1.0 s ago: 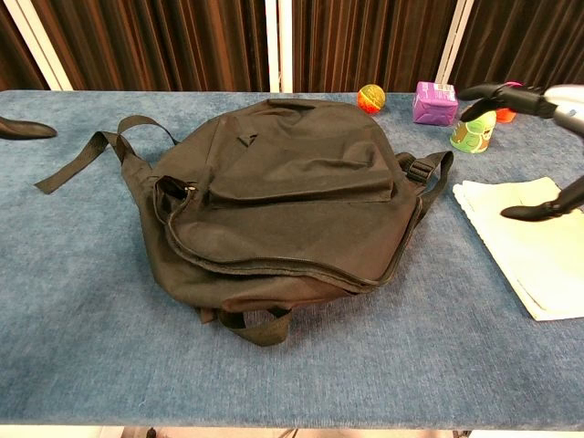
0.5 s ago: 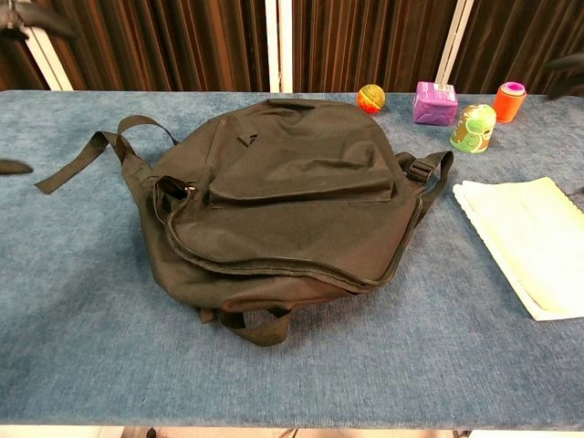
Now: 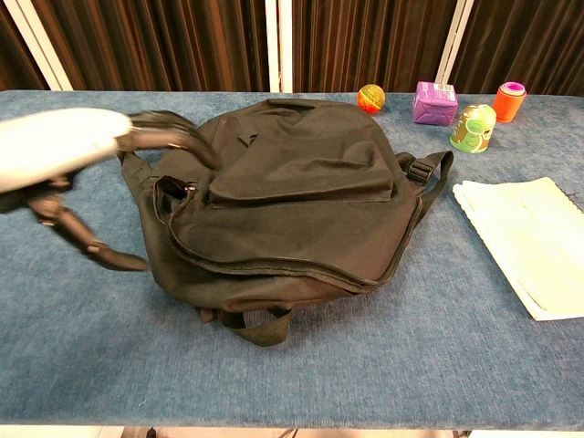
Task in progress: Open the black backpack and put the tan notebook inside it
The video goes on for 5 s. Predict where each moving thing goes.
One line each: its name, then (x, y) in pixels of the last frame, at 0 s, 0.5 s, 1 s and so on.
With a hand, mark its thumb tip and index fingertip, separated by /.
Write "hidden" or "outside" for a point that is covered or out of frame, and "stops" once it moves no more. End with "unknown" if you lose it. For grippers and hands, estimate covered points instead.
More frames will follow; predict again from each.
black backpack: (276, 203) (276, 203) (276, 205) (277, 206) (277, 201) (278, 188) (278, 180) stops
tan spiral notebook: (538, 245) (538, 245) (538, 245) (538, 245) (538, 245) (538, 245) (538, 245) (534, 244) (479, 225) (461, 211) (452, 194)
left robot hand: (148, 266)/(219, 166) (270, 279)/(325, 209) (276, 293)/(327, 231) (291, 273)/(322, 231) (285, 200)/(299, 172) (273, 100)/(284, 75) (276, 77)/(278, 70) (278, 78)/(277, 73) (283, 86)/(279, 80) (282, 86)/(278, 79) (283, 79)/(279, 73)
right robot hand: outside outside outside outside outside outside outside (582, 269)/(553, 201) (536, 263)/(480, 205) (513, 244)/(470, 202) (494, 211)/(459, 188)

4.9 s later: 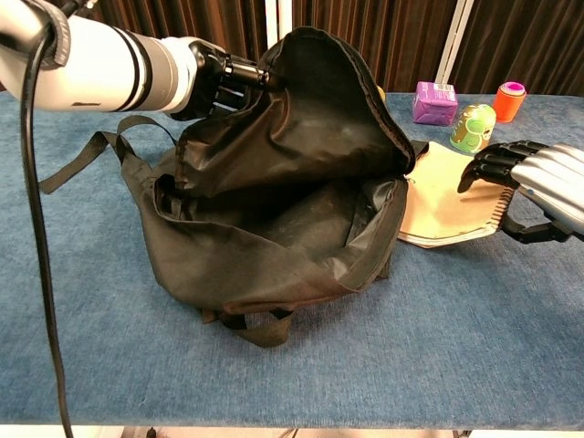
black backpack: (276, 182) (275, 175) (274, 168) (273, 162) (272, 158) (270, 155) (268, 152) (267, 149) (273, 147) (297, 163) (314, 186)
tan spiral notebook: (452, 195) (453, 187) (466, 159) (426, 105) (311, 117) (273, 171) (283, 193) (296, 189) (306, 185) (325, 187) (334, 189)
left robot hand: (285, 82)/(280, 76) (276, 67)/(273, 60) (272, 49)/(270, 42) (274, 24)/(271, 18) (272, 5)/(269, 3) (261, 0)/(259, 0) (244, 0)/(244, 0) (229, 0)/(231, 0) (224, 3)/(229, 0) (228, 45)/(239, 33) (238, 154)/(259, 120)
right robot hand: (495, 215)/(458, 191) (488, 194)/(465, 176) (504, 145)/(497, 117) (476, 73)/(474, 25) (352, 86)/(342, 34) (293, 145)/(275, 100) (302, 182)/(278, 150) (322, 193)/(299, 163) (352, 200)/(329, 144) (475, 226)/(433, 128) (574, 245)/(547, 125)

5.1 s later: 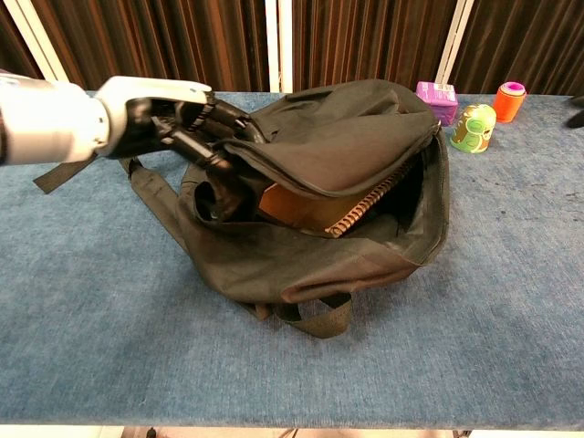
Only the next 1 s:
left robot hand: (241, 181)/(265, 142) (40, 120)/(80, 59) outside

